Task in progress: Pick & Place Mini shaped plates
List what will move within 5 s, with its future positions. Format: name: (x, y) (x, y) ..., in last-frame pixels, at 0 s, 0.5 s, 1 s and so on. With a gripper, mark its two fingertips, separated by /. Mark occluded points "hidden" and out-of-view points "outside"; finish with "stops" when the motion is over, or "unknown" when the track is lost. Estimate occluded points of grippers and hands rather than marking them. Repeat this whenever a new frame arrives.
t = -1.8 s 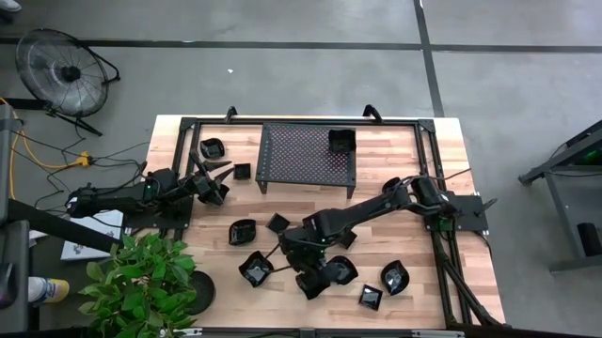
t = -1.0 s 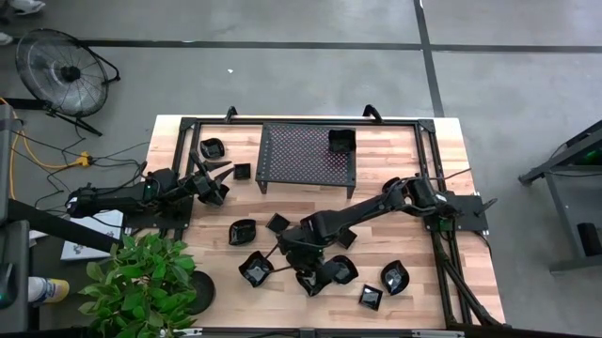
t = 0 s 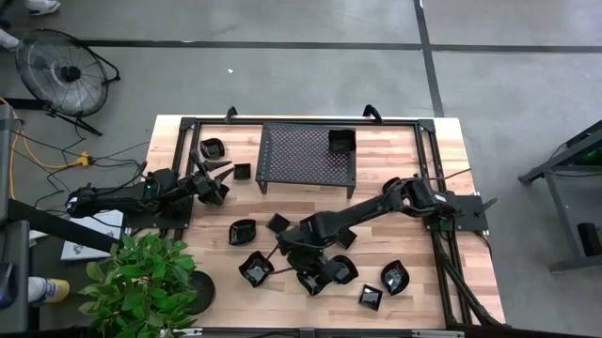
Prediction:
black leaf-shaped mini plate: (313, 281) (313, 281) (313, 280) (315, 275) (309, 252) (312, 208) (326, 165) (341, 142) (344, 125) (341, 125) (348, 128)
robot's right gripper: (311, 268)/(306, 262) (309, 265)/(307, 264) (309, 265)/(309, 265) (311, 261)/(311, 261) (309, 248)/(309, 248) (316, 192)/(316, 192) (336, 150)/(336, 150) (352, 130)/(352, 130) (355, 116)/(355, 116) (354, 123)/(354, 123) (361, 125)/(361, 125)

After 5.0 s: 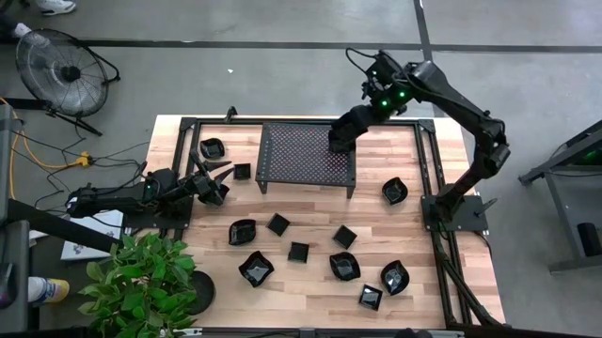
black leaf-shaped mini plate: (348, 128) (340, 142) (340, 144) (342, 135) (341, 134) (342, 135) stops
robot's right gripper: (361, 125)/(361, 125) (354, 136)/(354, 136) (353, 138)/(353, 138) (355, 134)/(355, 134) (354, 133)/(354, 133) (356, 135)/(356, 135) (355, 137)/(355, 137) (354, 137)/(356, 137) (350, 144)/(352, 144) (342, 166)/(343, 164) (332, 195)/(332, 193)

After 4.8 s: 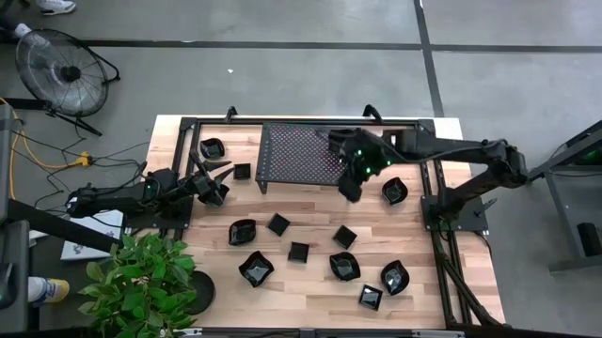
robot's right gripper: (336, 184)/(337, 182) (316, 222)/(315, 219) (301, 248)/(299, 244) (279, 255)/(275, 248) (272, 267)/(267, 261) (275, 278)/(270, 273) (274, 277)/(268, 271) (273, 282)/(268, 278) (272, 282)/(262, 275) (269, 276)/(261, 270) (268, 274)/(263, 270)

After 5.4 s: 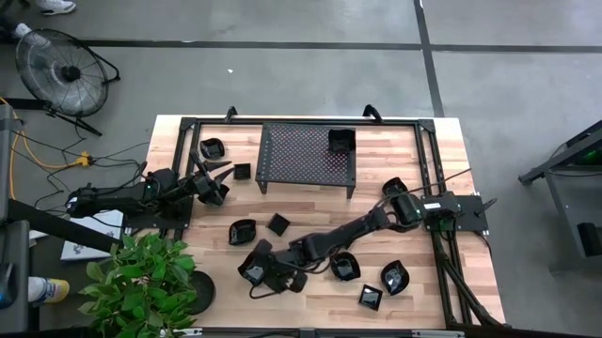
black leaf-shaped mini plate: (255, 269) (255, 269) (254, 269) (259, 263) (267, 244) (278, 209) (303, 160) (335, 133) (353, 130) (357, 133) (342, 133)
robot's right gripper: (268, 274)/(264, 270) (267, 273)/(265, 271) (267, 271)/(267, 271) (270, 268)/(270, 268) (279, 252)/(279, 252) (291, 217)/(291, 217) (313, 168)/(313, 168) (343, 143)/(343, 143) (364, 145)/(364, 145) (363, 146)/(363, 146) (347, 143)/(347, 143)

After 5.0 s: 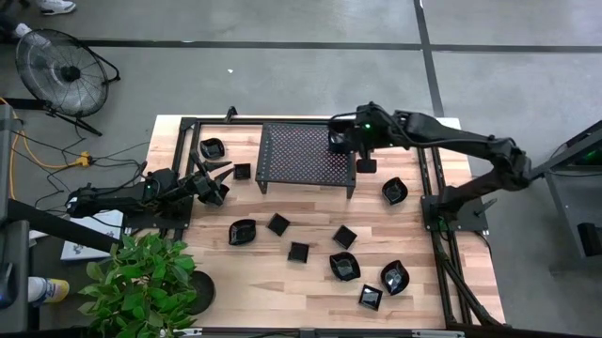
robot's right gripper: (347, 143)/(347, 143) (345, 145)/(345, 145) (347, 147)/(347, 147) (346, 149)/(346, 149) (346, 149)/(346, 149) (346, 151)/(346, 148) (352, 147)/(352, 140) (377, 143)/(378, 137) (388, 167)/(390, 161) (397, 185)/(399, 180) (391, 193)/(393, 188)

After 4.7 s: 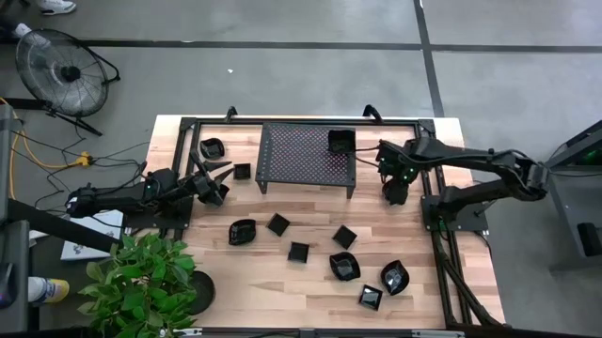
robot's right gripper: (394, 187)/(396, 182) (391, 194)/(393, 189) (387, 199)/(392, 191) (391, 202)/(398, 193) (382, 202)/(389, 193) (379, 202)/(386, 194) (378, 201)/(386, 194) (379, 201)/(384, 195) (382, 201)/(385, 198) stops

